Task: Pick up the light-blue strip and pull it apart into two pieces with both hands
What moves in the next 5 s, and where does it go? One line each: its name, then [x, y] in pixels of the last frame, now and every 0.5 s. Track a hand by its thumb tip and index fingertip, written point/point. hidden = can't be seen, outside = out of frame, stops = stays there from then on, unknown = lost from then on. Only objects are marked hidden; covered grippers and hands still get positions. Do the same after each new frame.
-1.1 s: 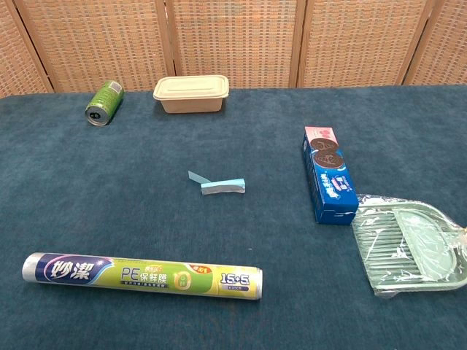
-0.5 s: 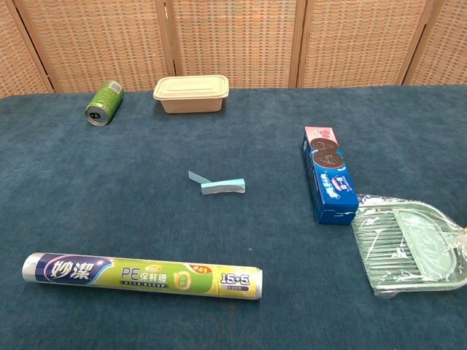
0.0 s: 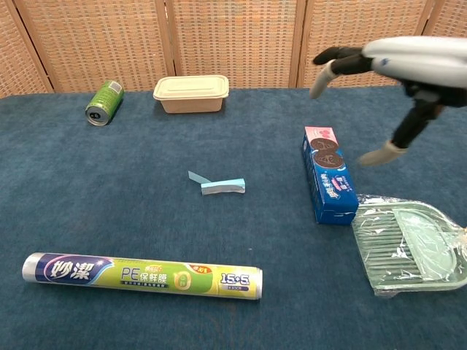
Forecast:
light-blue sticky note pad: [223, 187] [223, 187] [223, 187] [223, 187] [222, 187] [221, 190] [208, 164] [201, 130] [178, 135] [172, 140] [178, 138]
thin light-blue paper strip: [200, 179] [200, 179] [200, 179] [200, 179] [200, 179] [198, 185] [180, 157] [169, 123] [144, 129] [141, 136] [147, 132]
left robot hand: outside outside outside outside outside outside outside [38, 26]/[55, 10] [101, 119]/[123, 82] [127, 129]/[146, 103] [123, 140]/[138, 122]
right robot hand: [361, 161]/[313, 96] [268, 175]/[246, 141] [246, 181]/[235, 159] [242, 188]/[235, 172] [238, 191]/[234, 180] [235, 189]/[231, 182] [223, 164]/[219, 155] [219, 129]/[214, 120] [196, 132]/[191, 124] [190, 137]/[186, 129] [196, 136]/[192, 128]

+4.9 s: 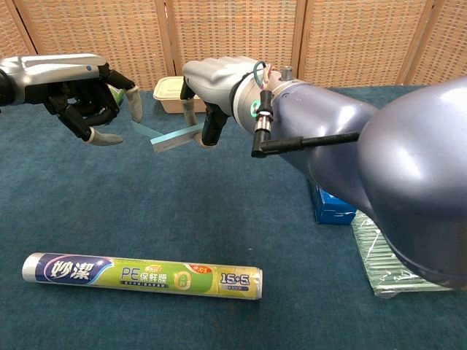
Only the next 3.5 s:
light-blue sticky note pad: [178, 137] [176, 140] [177, 140] [183, 141] [195, 151] [208, 173] [210, 194] [210, 198]
thin light-blue paper strip: [148, 131] [144, 136] [147, 136] [146, 140] [115, 148] [48, 158] [40, 181] [42, 186]
left robot hand: [121, 140]/[137, 120] [130, 141]/[143, 128] [137, 140]/[147, 131] [136, 140]/[142, 134] [103, 147]/[110, 139] [37, 157]/[46, 144] [13, 87]/[20, 49] outside
right robot hand: [196, 136]/[193, 128] [193, 137]/[189, 130] [195, 137]/[191, 130] [201, 140]/[197, 132] [212, 151]/[208, 142] [223, 171]/[219, 163] [239, 160]/[216, 96] outside

